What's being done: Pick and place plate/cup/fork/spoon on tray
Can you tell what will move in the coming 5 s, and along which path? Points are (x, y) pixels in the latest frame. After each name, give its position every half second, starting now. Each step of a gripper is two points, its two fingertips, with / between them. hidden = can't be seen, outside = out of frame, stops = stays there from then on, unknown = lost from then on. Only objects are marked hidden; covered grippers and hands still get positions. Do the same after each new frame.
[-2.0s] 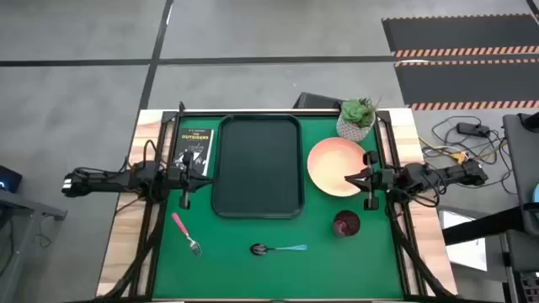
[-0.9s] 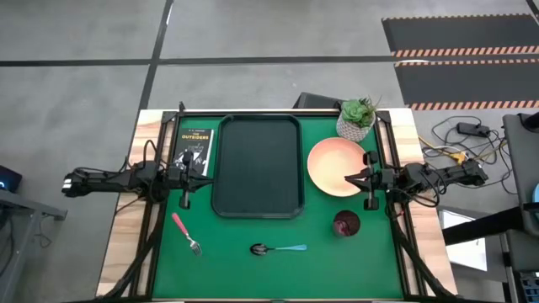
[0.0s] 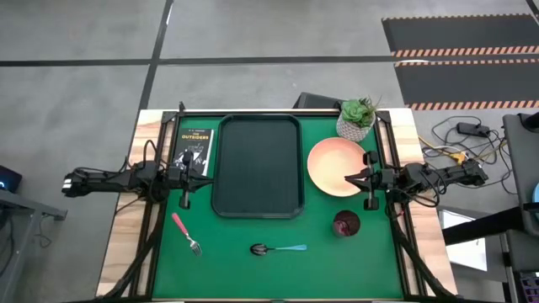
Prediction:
left gripper: (213, 180)/(213, 181) (213, 180)/(213, 181) (213, 180)/(213, 181) (213, 180)/(213, 181) (223, 180)/(223, 181) (236, 180)/(236, 181) (255, 187)/(255, 189) (268, 221)/(267, 225) (272, 234)/(268, 245) (270, 239)/(268, 252) (269, 244)/(268, 253)
right gripper: (344, 177)/(344, 178) (344, 177)/(344, 178) (344, 177)/(344, 178) (346, 176)/(346, 178) (352, 173)/(352, 175) (360, 169)/(360, 171) (365, 167)/(365, 169) stops

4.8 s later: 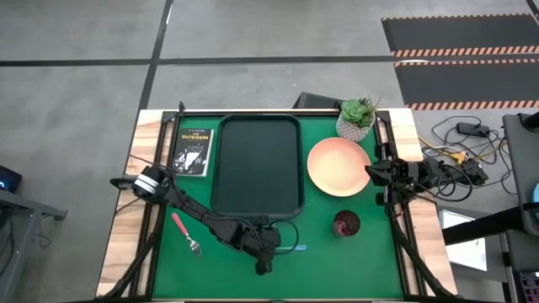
spoon with blue handle: (278, 248) (278, 248) (280, 252) (270, 229) (255, 196) stops
left gripper: (269, 242)/(267, 254) (269, 247)/(269, 250) (269, 250)/(269, 253) (260, 227)/(260, 230) (246, 195)/(246, 198) (243, 195)/(244, 200) (241, 195)/(241, 203) (234, 198)/(231, 208) (202, 222)/(193, 230) (193, 227)/(182, 236) (191, 228)/(180, 237)

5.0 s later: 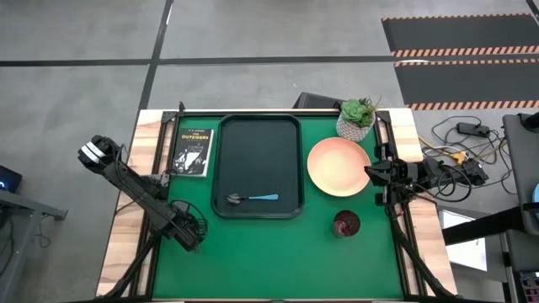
fork with pink handle: (186, 234) hidden hidden (186, 236) (191, 239) (230, 197) (251, 153) (250, 136) stops
left gripper: (191, 228)/(180, 237) (193, 231)/(182, 239) (192, 232)/(182, 240) (187, 237)/(184, 238) (192, 240)/(190, 242) (228, 197)/(228, 199) (248, 153)/(249, 155) (246, 135)/(247, 138) stops
right gripper: (364, 167)/(364, 169) (363, 167)/(363, 170) (362, 167)/(362, 170) (362, 167)/(362, 170) (362, 167)/(362, 170) (362, 167)/(362, 170) (361, 168)/(361, 171) (357, 171)/(357, 173) stops

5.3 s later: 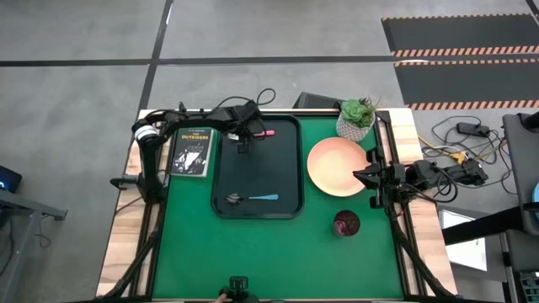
left gripper: (247, 130)/(249, 141) (254, 157)/(255, 167) (262, 184)/(261, 193) (267, 206)/(265, 215) (267, 207)/(264, 216) (269, 204)/(267, 213) (269, 204)/(267, 213) (269, 204)/(267, 213) (269, 204)/(267, 213) (266, 203)/(264, 212) (262, 203)/(261, 212)
right gripper: (353, 172)/(353, 174) (353, 173)/(353, 175) (352, 174)/(352, 176) (348, 176)/(348, 178) (331, 184)/(331, 187) (335, 193)/(337, 200) (339, 198)/(343, 209) (339, 206)/(345, 217) (339, 214)/(346, 224) (339, 215)/(344, 222) (339, 215)/(342, 221)

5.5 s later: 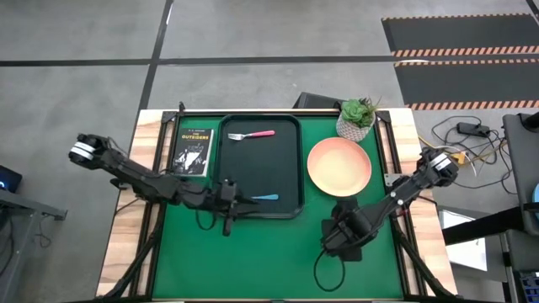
dark red cup: hidden (316, 205) (277, 186) (258, 175) (254, 172) (252, 173) (250, 175) (249, 176) (247, 174) (245, 172) (239, 169)
left gripper: (259, 202)/(258, 211) (248, 195)/(246, 202) (243, 195)/(241, 202) (242, 195)/(240, 202) stops
right gripper: (339, 216)/(340, 220) (316, 196)/(317, 199) (278, 178)/(279, 181) (260, 167)/(260, 170) (256, 163)/(256, 167) (254, 163)/(254, 169) (254, 161)/(254, 173) (262, 161)/(262, 176) (261, 165)/(261, 177) (257, 168)/(258, 179) (249, 169)/(251, 177)

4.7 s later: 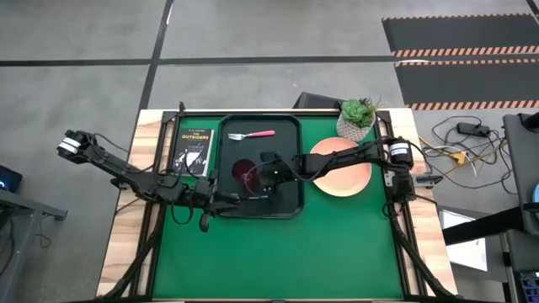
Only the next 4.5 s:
dark red cup: (244, 172) (235, 167) (231, 168) (230, 173) (227, 175) stops
right gripper: (255, 170)/(257, 179) (246, 169)/(247, 175) (242, 167)/(243, 172) (240, 167)/(241, 171) (238, 171)/(239, 175) (241, 172)/(242, 176) (267, 178)/(268, 183) (302, 179)/(301, 187) (318, 182)/(315, 192) (323, 184)/(319, 193)

